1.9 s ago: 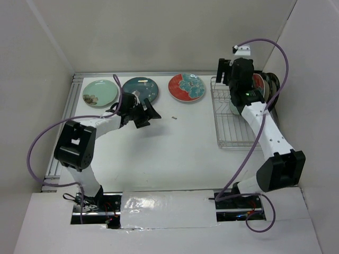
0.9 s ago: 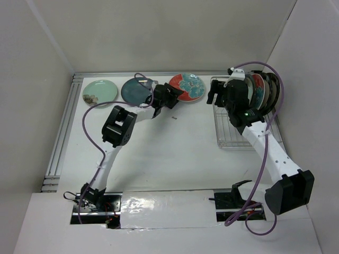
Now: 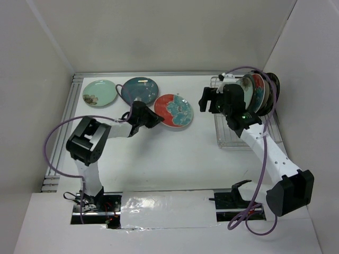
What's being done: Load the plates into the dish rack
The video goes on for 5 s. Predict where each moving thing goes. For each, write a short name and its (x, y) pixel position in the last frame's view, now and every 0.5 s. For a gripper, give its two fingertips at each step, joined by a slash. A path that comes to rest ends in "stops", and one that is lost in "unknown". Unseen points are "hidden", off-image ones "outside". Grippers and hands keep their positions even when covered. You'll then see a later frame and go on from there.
red plate with teal flower: (173, 111) (168, 118) (167, 123) (186, 108) (226, 79) (238, 82) (235, 91) (235, 94) stops
dark teal plate: (140, 91) (140, 91) (140, 91) (140, 91) (140, 91) (140, 91) (140, 91) (140, 91) (140, 91) (141, 90) (146, 101)
robot's left gripper: (163, 119)/(163, 118) (149, 130)/(150, 130) (150, 129)/(151, 129) (143, 120)/(151, 117) (128, 131)/(142, 126) (127, 133)/(141, 128) (126, 132)/(139, 126) (129, 124)/(140, 115) (133, 116)/(138, 105) (136, 104)/(138, 98) (138, 111)/(138, 111)
robot's right gripper: (199, 102)/(215, 102) (185, 122)/(198, 122) (177, 123)/(181, 122) (192, 114)/(194, 114) (238, 82)/(240, 82) (248, 84)/(250, 85) (240, 95)/(242, 96) (234, 82)/(248, 84) (222, 72)/(239, 74) (216, 85)/(233, 87) (207, 91)/(224, 91)

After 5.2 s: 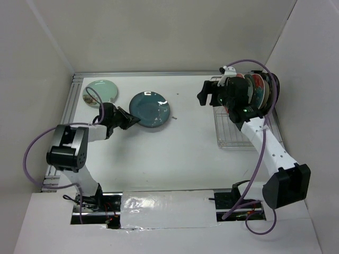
dark teal plate: (149, 109) (161, 110) (173, 107) (189, 94) (227, 75) (232, 85) (229, 93) stops
light green plate with flower: (100, 93) (100, 93) (100, 93) (100, 93) (100, 93) (100, 93) (100, 93) (100, 93) (100, 92) (101, 92) (111, 96)
robot's left gripper: (139, 119)/(139, 119) (145, 119)/(145, 119) (148, 124)/(148, 124) (132, 120)/(143, 117) (118, 131)/(132, 126) (116, 133)/(130, 126) (113, 132)/(126, 125) (108, 131)/(118, 120) (100, 119)/(103, 106) (98, 106)/(98, 98) (102, 107)/(102, 107)
robot's right gripper: (198, 95)/(214, 94) (178, 110)/(189, 107) (175, 115)/(175, 115) (196, 95)/(198, 94) (237, 78)/(239, 78) (241, 89)/(243, 89) (231, 93)/(239, 93) (225, 69)/(242, 70) (209, 80)/(225, 80) (205, 85)/(221, 86) (192, 92)/(208, 90)

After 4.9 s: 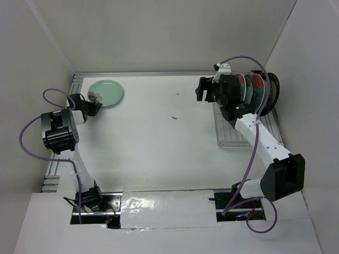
light green plate with flower: (105, 93) (135, 107) (151, 107) (157, 110) (200, 86) (217, 82) (222, 90) (224, 94) stops
robot's left gripper: (101, 105)/(101, 105) (122, 118)/(122, 118) (135, 115)/(135, 115) (141, 118)/(142, 117) (130, 120)/(144, 117) (125, 129)/(139, 127) (125, 130)/(140, 127) (125, 130)/(140, 128) (125, 130)/(139, 127) (119, 124)/(134, 122) (103, 135)/(120, 133)
robot's right gripper: (196, 90)/(212, 89) (178, 102)/(192, 99) (169, 109)/(180, 106) (167, 113)/(168, 113) (206, 90)/(208, 89) (228, 79)/(231, 78) (229, 92)/(232, 91) (225, 98)/(229, 98) (220, 85)/(236, 85) (233, 92)/(254, 97) (231, 118)/(251, 122)

